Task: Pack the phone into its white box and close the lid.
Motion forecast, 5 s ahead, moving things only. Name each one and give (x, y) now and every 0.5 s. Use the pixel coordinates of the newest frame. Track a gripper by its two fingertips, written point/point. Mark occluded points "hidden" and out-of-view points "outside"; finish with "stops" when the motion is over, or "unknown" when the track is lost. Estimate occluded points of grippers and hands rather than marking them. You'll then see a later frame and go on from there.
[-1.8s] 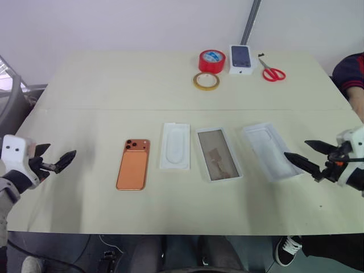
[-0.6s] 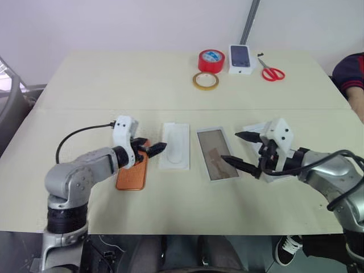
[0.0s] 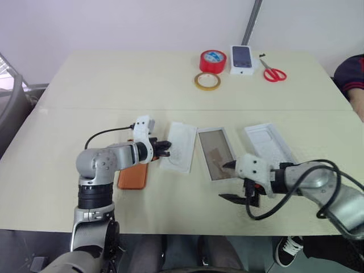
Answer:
white insert tray: (179, 147) (173, 144) (162, 123) (180, 138) (186, 147) (190, 152) (191, 155) stops
white box base with brown interior: (219, 154) (221, 155) (196, 159) (191, 156) (190, 156) (191, 155) stops
left gripper: (172, 143)/(170, 154) (166, 141)/(164, 148) (152, 122)/(151, 125) (171, 135)/(170, 142) (167, 132)/(164, 139) (151, 147)/(142, 143) (145, 163)/(134, 152) (144, 166)/(134, 154) (144, 165)/(133, 153) (131, 157)/(114, 148) (129, 160)/(111, 157)
right gripper: (218, 195)/(222, 166) (217, 182)/(219, 178) (191, 188)/(194, 184) (206, 177)/(210, 156) (203, 156)/(205, 144) (190, 138)/(192, 136) (188, 159)/(190, 157) (189, 172)/(191, 169) (190, 155)/(191, 152) (177, 144)/(179, 141) (159, 155)/(161, 151)

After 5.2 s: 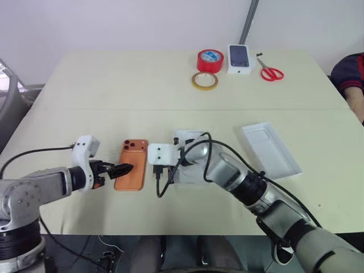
orange phone: (133, 164) (138, 163) (139, 163) (139, 163) (162, 142) (183, 149) (188, 154) (192, 158) (197, 156) (240, 177) (239, 178)
white box base with brown interior: (191, 158) (191, 158) (191, 158) (192, 158) (195, 158) (192, 158) (192, 158) (192, 158) (198, 157) (241, 178) (240, 179)
white box lid with orange phone picture: (272, 151) (272, 151) (272, 151) (272, 151) (272, 151) (272, 151) (272, 151) (272, 151) (275, 152) (280, 156) (274, 153)
left gripper: (133, 166)/(118, 166) (148, 167)/(133, 167) (152, 165)/(137, 167) (139, 159)/(135, 163) (158, 138)/(156, 142) (171, 143)/(166, 145) (162, 145)/(155, 144) (155, 154)/(152, 153) (181, 157)/(180, 156) (222, 178)/(220, 176) (208, 166)/(205, 165)
right gripper: (153, 165)/(155, 159) (153, 166)/(155, 160) (152, 166)/(154, 160) (155, 165)/(157, 159) (191, 136)/(193, 135) (213, 145)/(215, 143) (217, 149)/(219, 147) (218, 155)/(221, 153) (214, 159)/(216, 156) (256, 182)/(258, 178) (260, 173)/(270, 157)

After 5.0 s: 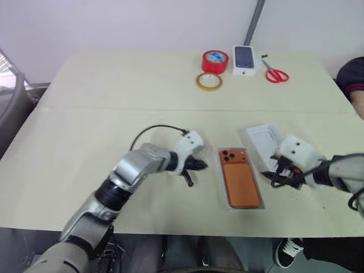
white box lid with orange phone picture: (274, 153) (257, 148) (235, 142) (222, 151) (226, 155) (231, 160) (231, 160) (232, 161) (237, 167) (242, 174) (244, 178)
left gripper: (208, 166)/(205, 165) (192, 150)/(190, 150) (182, 145)/(180, 145) (186, 145)/(183, 145) (209, 153)/(206, 153) (222, 154)/(220, 154) (202, 144)/(200, 143) (208, 164)/(205, 163) (214, 169)/(212, 169) (220, 175)/(218, 174) (223, 180)/(220, 179)
right gripper: (260, 173)/(270, 157) (246, 155)/(254, 147) (227, 144)/(231, 141) (220, 145)/(223, 144) (236, 143)/(239, 142) (256, 148)/(259, 147) (255, 148)/(258, 146) (243, 150)/(245, 147) (250, 159)/(252, 157) (258, 169)/(260, 166) (261, 178)/(263, 175)

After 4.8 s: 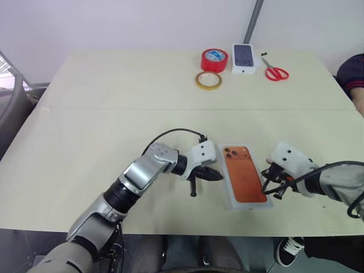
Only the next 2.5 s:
white box lid with orange phone picture: (245, 176) (243, 181) (243, 181) (242, 182) stops
left gripper: (224, 178)/(221, 177) (221, 183)/(219, 182) (216, 175)/(213, 173) (228, 182)/(226, 181) (216, 151)/(214, 151) (130, 134)/(128, 133)
right gripper: (261, 173)/(263, 171) (261, 184)/(263, 181) (265, 184)/(267, 181) (251, 210)/(253, 208) (248, 174)/(250, 172) (258, 140)/(260, 139)

